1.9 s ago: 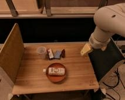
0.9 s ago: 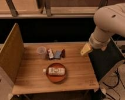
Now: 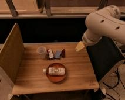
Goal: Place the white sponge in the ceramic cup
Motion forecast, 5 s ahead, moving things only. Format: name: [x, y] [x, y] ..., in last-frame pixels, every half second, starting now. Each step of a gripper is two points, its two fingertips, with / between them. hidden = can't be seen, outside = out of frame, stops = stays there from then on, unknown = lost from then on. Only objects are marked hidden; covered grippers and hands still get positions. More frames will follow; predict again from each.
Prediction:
robot's right gripper: [93, 45]/[78, 54] [85, 45]/[72, 53] [87, 45]/[75, 51] [89, 44]/[77, 51] [79, 44]/[69, 52] [77, 45]/[67, 53] [75, 47]/[66, 54] [81, 47]/[71, 53] [74, 47]/[64, 53] [67, 45]/[58, 52] [62, 48]/[54, 54]

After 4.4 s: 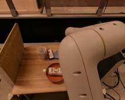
blue-grey sponge: [58, 55] [58, 55] [58, 55] hidden hidden hidden hidden hidden [56, 55] [56, 53] [55, 50]
robot's right gripper: [68, 45]/[60, 52] [63, 47]/[55, 54] [63, 48]/[55, 54] [63, 49]/[55, 54] [60, 51]/[52, 56] [61, 53]/[53, 57] [61, 53]/[54, 57] [61, 53]/[54, 57] [58, 54]/[56, 56] [56, 54]/[56, 54] [55, 51]/[55, 51]

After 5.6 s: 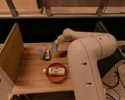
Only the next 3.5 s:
blue-grey sponge: [54, 47] [52, 40] [45, 39] [40, 40] [38, 43] [38, 44] [39, 46] [39, 48]
robot's right gripper: [56, 44]/[55, 44] [53, 36]/[53, 36] [45, 33]/[45, 34] [39, 37]/[39, 38] [38, 38]/[38, 40] [40, 36]/[36, 42] [41, 34]/[36, 44] [41, 35]/[36, 44]

